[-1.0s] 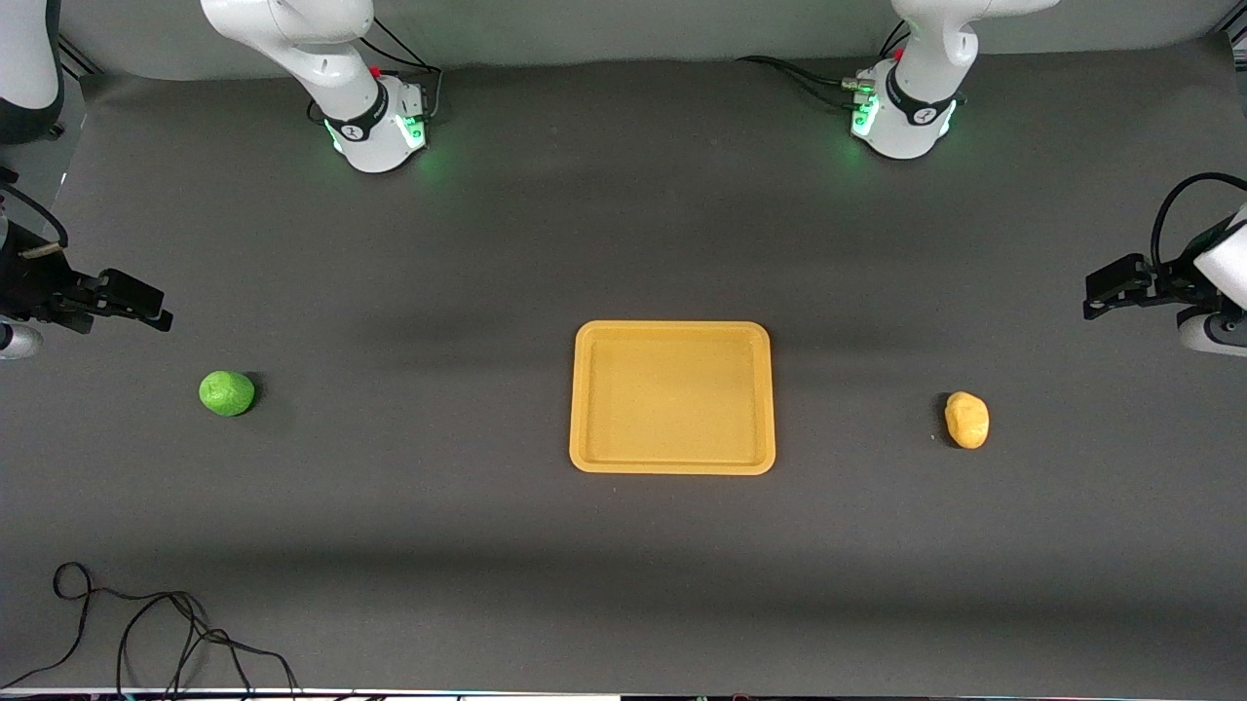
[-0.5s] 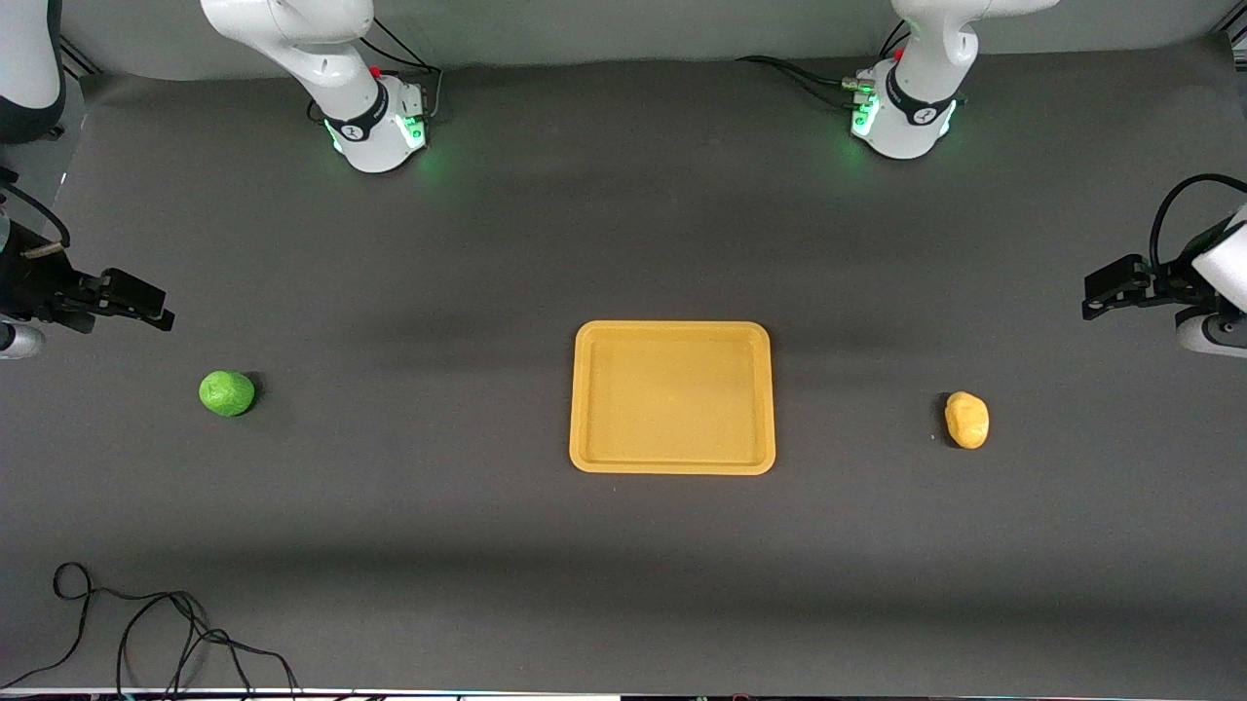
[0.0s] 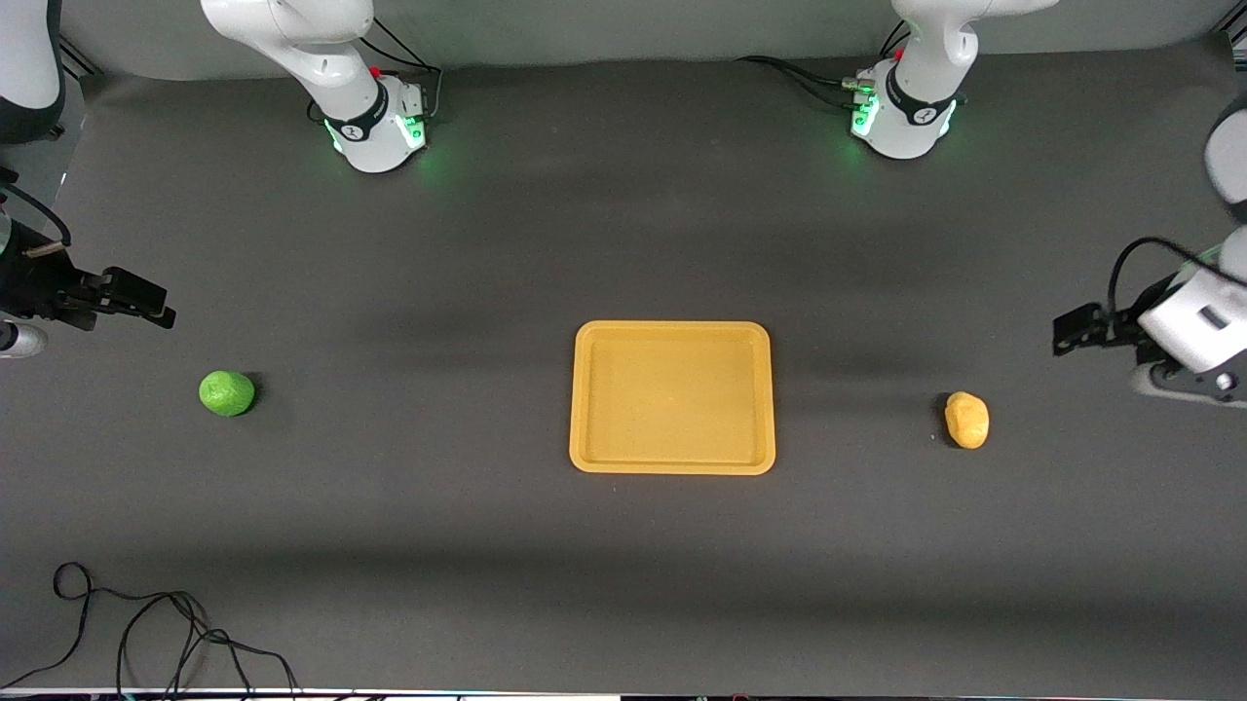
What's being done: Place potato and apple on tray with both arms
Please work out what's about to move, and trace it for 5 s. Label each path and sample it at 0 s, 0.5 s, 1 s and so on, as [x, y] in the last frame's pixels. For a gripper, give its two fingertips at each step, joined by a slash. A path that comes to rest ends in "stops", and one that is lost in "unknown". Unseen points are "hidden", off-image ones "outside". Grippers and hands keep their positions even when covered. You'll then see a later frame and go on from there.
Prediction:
yellow potato: [966, 419] [966, 419] [966, 419] [977, 423] [909, 418] [801, 407] hidden hidden hidden hidden hidden
robot's left gripper: [1061, 348]/[1138, 357] [992, 412]/[1053, 420] [950, 421]/[1000, 428] [959, 429]/[994, 434] [908, 423]/[946, 425] [754, 405]/[790, 405] [733, 395]/[766, 396] [728, 393]/[762, 394] [730, 393]/[763, 394] [728, 394]/[769, 395] [732, 405]/[785, 405]
robot's right gripper: [97, 323]/[169, 321] [97, 322]/[169, 321] [97, 322]/[169, 321] [97, 322]/[169, 320] [97, 322]/[168, 321] [1, 315]/[75, 312] [0, 319]/[69, 315] [101, 346]/[156, 343] [167, 374]/[216, 371] [197, 390]/[243, 388] [195, 404]/[242, 402]

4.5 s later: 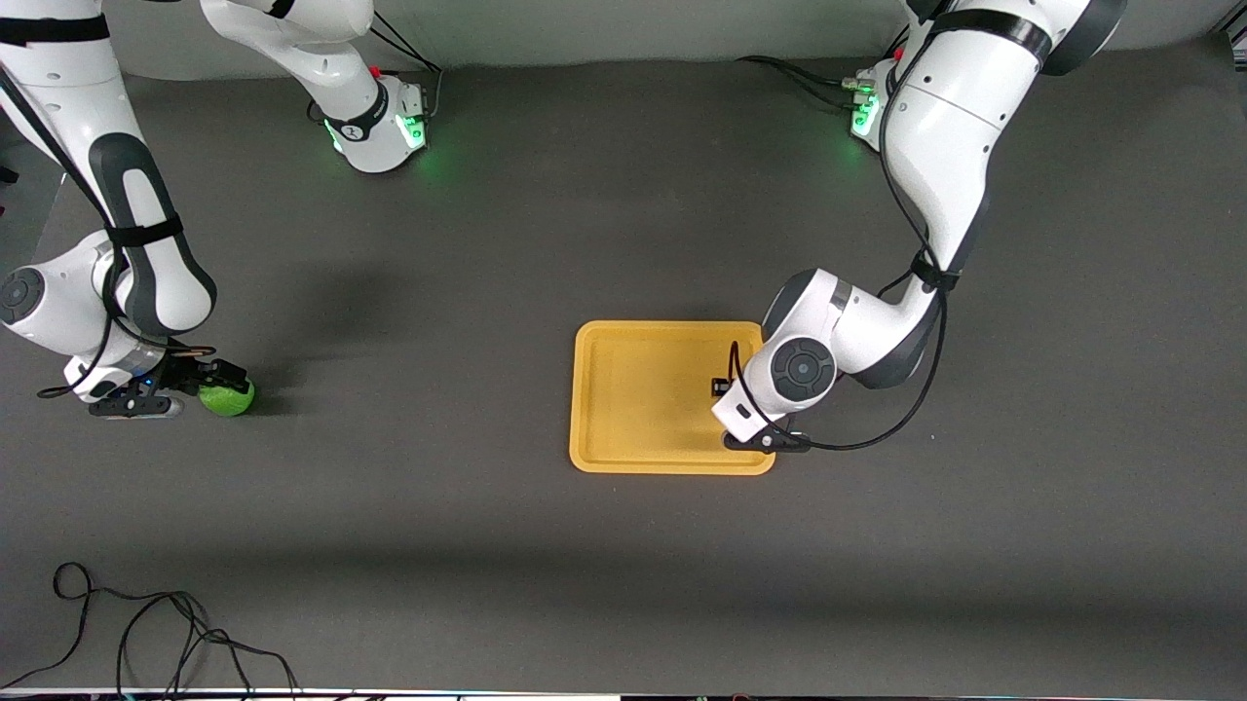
green apple: [226, 393] [222, 395] [218, 397] [203, 401] [68, 373] [244, 383] [516, 340] [643, 349] [659, 382] [662, 390] [664, 391]
robot's left gripper: [728, 394]/[768, 395] [730, 404]/[783, 404] [877, 394]/[945, 393] [1029, 380]/[1102, 383] [1091, 342]/[1174, 349] [1089, 314]/[1173, 322] [1081, 306]/[1164, 319] [1082, 314]/[1165, 328] [1090, 329]/[1177, 342] stops
robot's right gripper: [196, 389]/[243, 388] [195, 403]/[242, 402] [208, 399]/[246, 398] [189, 408]/[224, 405] [33, 385]/[82, 373] [209, 402]/[261, 392] [488, 360]/[539, 356] [618, 356]/[663, 352] [632, 403]/[671, 400] [645, 402]/[682, 399] [643, 396]/[696, 394]

